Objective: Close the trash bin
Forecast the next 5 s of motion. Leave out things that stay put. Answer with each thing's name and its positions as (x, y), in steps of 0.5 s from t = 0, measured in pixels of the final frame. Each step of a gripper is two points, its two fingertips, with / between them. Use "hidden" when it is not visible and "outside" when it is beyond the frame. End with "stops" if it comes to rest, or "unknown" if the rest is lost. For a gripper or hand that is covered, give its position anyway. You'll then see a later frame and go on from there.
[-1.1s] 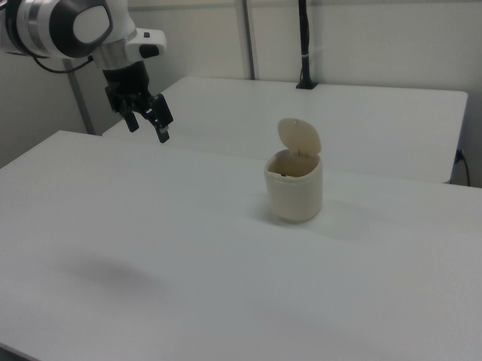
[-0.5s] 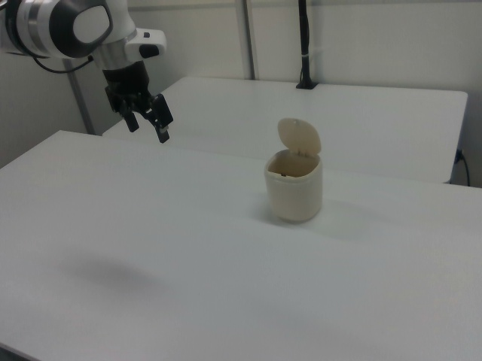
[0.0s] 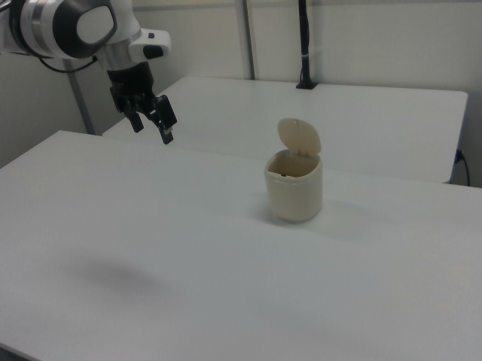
cream trash bin lid: (300, 138) (300, 138) (300, 138) (300, 138) (300, 138) (300, 138) (300, 138) (300, 138) (299, 143) (297, 150) (296, 158)
gripper: (170, 141)/(143, 131) (186, 136)/(167, 121) (233, 108)/(229, 96) (284, 79)/(284, 78) (295, 93)/(295, 93) (296, 105)/(296, 105) (300, 111)/(300, 111) (302, 114)/(302, 114) (301, 123)/(301, 123) (299, 137)/(299, 137) (295, 153)/(295, 153)

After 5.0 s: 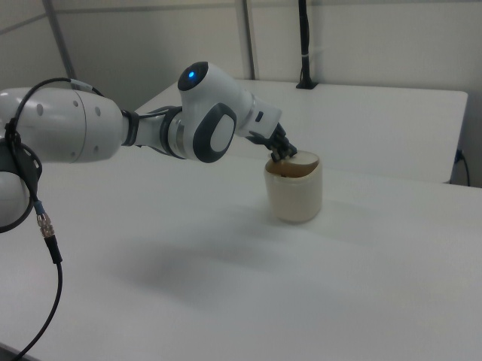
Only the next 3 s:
gripper: (295, 153)/(295, 153) (288, 163)/(288, 163) (286, 163)/(286, 163) (269, 153)/(260, 129) (199, 129)/(190, 106) (162, 136)/(143, 121) (172, 140)/(142, 131)

